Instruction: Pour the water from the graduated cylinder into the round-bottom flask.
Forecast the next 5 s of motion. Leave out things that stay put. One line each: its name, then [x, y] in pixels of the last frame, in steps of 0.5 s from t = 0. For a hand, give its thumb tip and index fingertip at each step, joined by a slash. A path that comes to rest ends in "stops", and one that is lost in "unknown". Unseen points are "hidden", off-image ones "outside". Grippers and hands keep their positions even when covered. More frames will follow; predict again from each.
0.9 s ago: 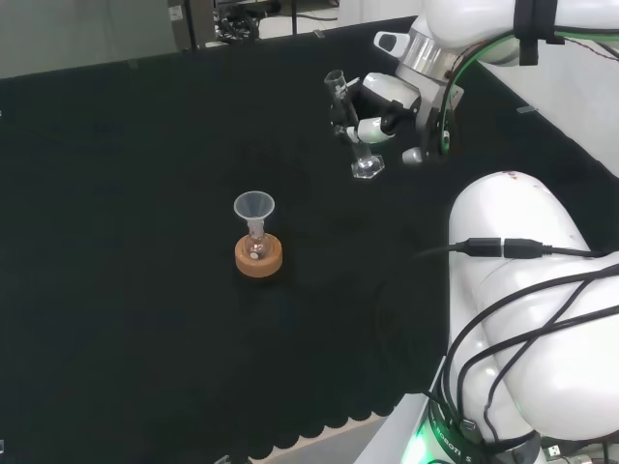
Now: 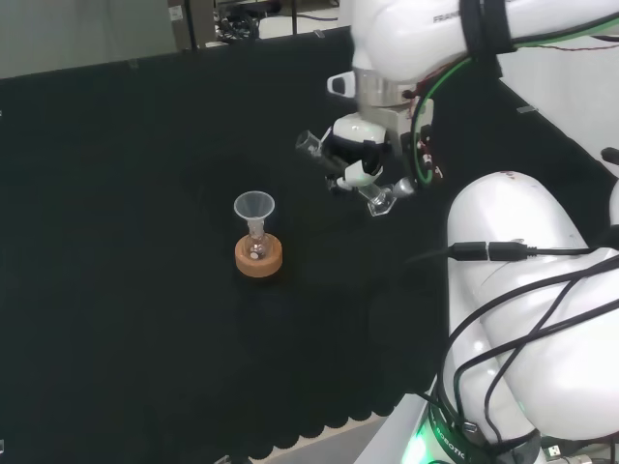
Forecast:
clear graduated cylinder: [344, 172] [340, 182] [333, 188] [328, 191] [325, 191] [326, 188] [326, 185] [325, 183] [324, 182] stops
white and black robot hand: [339, 182]/[326, 162] [334, 195]/[321, 175] [328, 203]/[312, 185] [323, 206]/[308, 189] [318, 207]/[304, 191] [319, 205]/[303, 190] [319, 203]/[303, 188] [318, 201]/[302, 188] [318, 200]/[301, 187] stops

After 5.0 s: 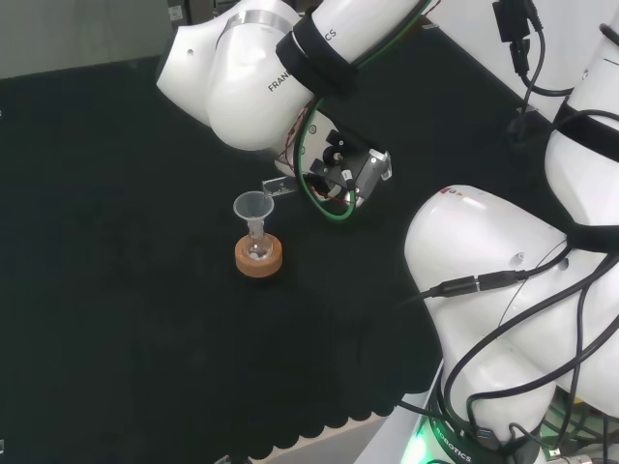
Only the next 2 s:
clear graduated cylinder: [325, 178] [318, 175] [316, 173] [314, 176] [312, 179]

